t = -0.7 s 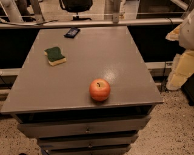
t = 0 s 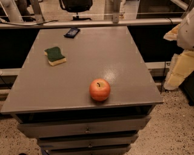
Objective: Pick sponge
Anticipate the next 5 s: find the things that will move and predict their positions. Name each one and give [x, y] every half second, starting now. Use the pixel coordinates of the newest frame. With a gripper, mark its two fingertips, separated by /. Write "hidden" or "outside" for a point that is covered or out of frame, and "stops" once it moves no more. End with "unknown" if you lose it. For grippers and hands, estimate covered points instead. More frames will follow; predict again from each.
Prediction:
robot gripper: [166, 88]/[164, 37] [140, 84]/[140, 39] [120, 80]/[123, 38] [102, 77]/[108, 36] [85, 73]/[93, 33] [77, 63]/[87, 27] [70, 60]/[80, 28] [63, 62]/[72, 32] [57, 63]/[65, 36] [53, 62]/[60, 42] [52, 60]/[57, 45]

